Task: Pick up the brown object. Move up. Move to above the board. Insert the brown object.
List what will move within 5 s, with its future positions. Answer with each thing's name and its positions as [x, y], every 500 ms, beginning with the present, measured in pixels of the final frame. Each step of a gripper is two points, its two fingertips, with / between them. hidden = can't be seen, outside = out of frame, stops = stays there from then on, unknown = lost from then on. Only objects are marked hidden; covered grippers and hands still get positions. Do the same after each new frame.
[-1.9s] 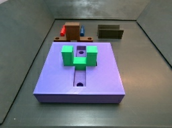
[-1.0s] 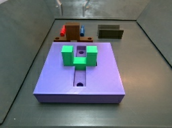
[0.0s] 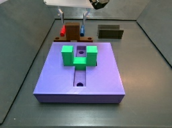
brown T-shaped block: [73, 35] [73, 35] [73, 35] [73, 35] [73, 35] [73, 35] [72, 33] [71, 34] [70, 34] [69, 26] [68, 12]
gripper: [83, 24]/[63, 22] [82, 30]/[63, 28] [81, 31]/[63, 29] [82, 30]/[63, 28] [81, 30]/[62, 29] [80, 31]/[61, 29] [75, 30]/[67, 29] [75, 29]/[67, 28] [74, 29]/[65, 28] [73, 19]/[64, 18] [74, 12]/[64, 12]

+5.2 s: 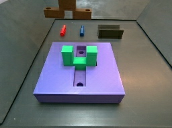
brown T-shaped block: [67, 6] hidden hidden hidden [83, 8] [82, 14] [80, 22] [79, 37] [79, 47] [83, 51] [77, 53]
gripper: outside outside outside outside outside outside [81, 1]/outside [84, 21]/[86, 15] [81, 32]/[83, 26] [85, 38]/[85, 31] [75, 41]/[77, 33]

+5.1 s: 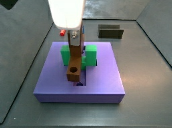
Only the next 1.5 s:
brown T-shaped block: [76, 53] [79, 58] [79, 61] [80, 63]
gripper: [76, 41]/[78, 33] [79, 45]/[81, 38] [79, 47]/[81, 40] [81, 52]/[82, 45]

